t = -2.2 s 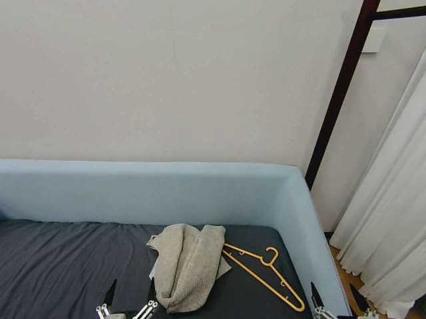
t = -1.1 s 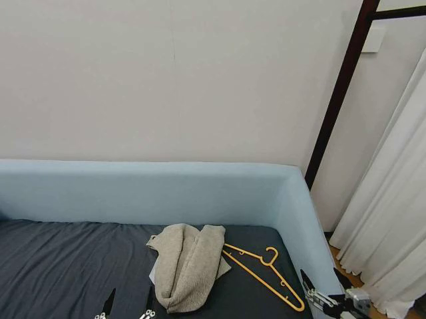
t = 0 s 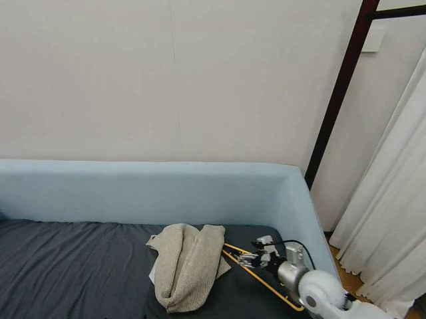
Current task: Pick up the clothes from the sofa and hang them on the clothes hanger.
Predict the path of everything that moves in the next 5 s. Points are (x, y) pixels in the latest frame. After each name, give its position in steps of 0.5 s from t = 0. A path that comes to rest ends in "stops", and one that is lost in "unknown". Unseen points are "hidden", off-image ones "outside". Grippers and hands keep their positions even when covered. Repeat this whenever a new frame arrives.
beige knit jacket: (188, 266) (188, 266) (188, 266) (188, 266) (188, 266) (188, 266) (189, 261) (185, 247) (168, 233) (145, 236) (139, 252)
robot's right gripper: (245, 248) (203, 252) (183, 267) (172, 263) (174, 268) (174, 269) (180, 247) (177, 201) (161, 172) (155, 151) (166, 179)

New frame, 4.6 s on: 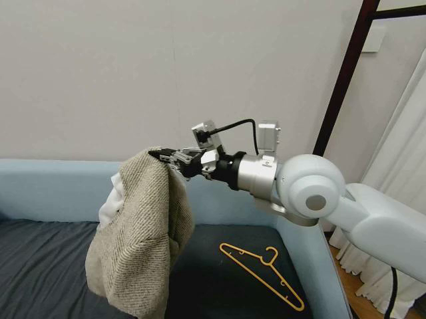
beige knit jacket: (140, 238) (138, 255) (141, 270) (159, 277) (168, 273) (175, 270) (177, 273) stops
robot's right gripper: (163, 153) (162, 187) (150, 201) (178, 219) (193, 212) (203, 206) (225, 218) (221, 232) (205, 263) (189, 275) (189, 278)

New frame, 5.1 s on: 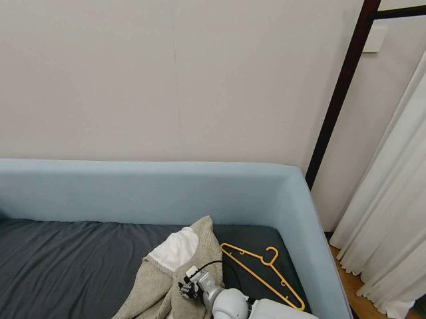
beige knit jacket: (178, 276) (178, 276) (178, 276) (195, 278) (209, 280) (210, 281) (210, 281) (211, 281) (213, 281) stops
robot's left gripper: outside outside outside outside (108, 301) (118, 270) (134, 232) (159, 232) (179, 237) (183, 248) (189, 251)
robot's right gripper: (189, 278) (189, 280) (190, 274) (233, 252) (284, 249) (283, 248) (280, 247) (284, 244) (288, 245) stops

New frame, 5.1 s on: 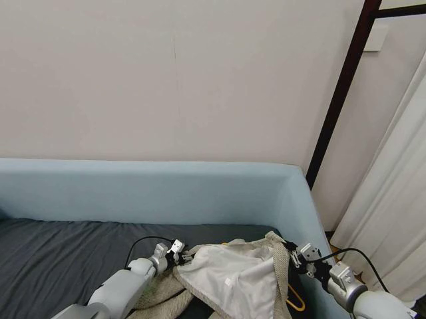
beige knit jacket: (215, 282) (215, 282) (212, 278) (205, 264) (198, 239) (195, 216) (195, 215) (185, 240) (189, 255) stops
robot's left gripper: (190, 251) (191, 251) (190, 244) (164, 211) (140, 187) (129, 147) (119, 132) (125, 194) (127, 226) (136, 221) (129, 215)
robot's right gripper: (288, 245) (287, 246) (285, 244) (279, 231) (266, 208) (277, 172) (270, 171) (246, 205) (231, 230) (230, 227) (233, 225)

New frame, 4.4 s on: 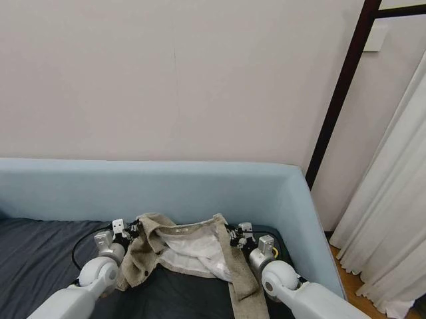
robot's left gripper: (135, 223) (132, 215) (119, 215) (161, 237) (182, 242) (172, 238) (175, 237) (176, 238) (176, 235) (173, 236) (159, 232)
robot's right gripper: (229, 227) (233, 225) (238, 224) (249, 228) (255, 235) (254, 235) (255, 234) (258, 234) (258, 236) (258, 240) (263, 249)

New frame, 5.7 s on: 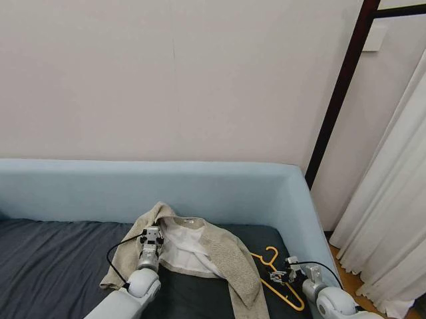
orange plastic hanger: (264, 272) (264, 272) (266, 271) (268, 269) (268, 258) (268, 244) (238, 253) (219, 250) (209, 242) (205, 237) (202, 234)
robot's left gripper: (155, 225) (154, 229) (152, 230) (154, 231) (154, 229) (151, 222) (155, 223) (163, 228) (174, 231) (194, 237) (199, 226)
robot's right gripper: (279, 267) (279, 272) (277, 273) (281, 272) (287, 253) (286, 246) (257, 256) (237, 251) (227, 243) (224, 236) (221, 238)

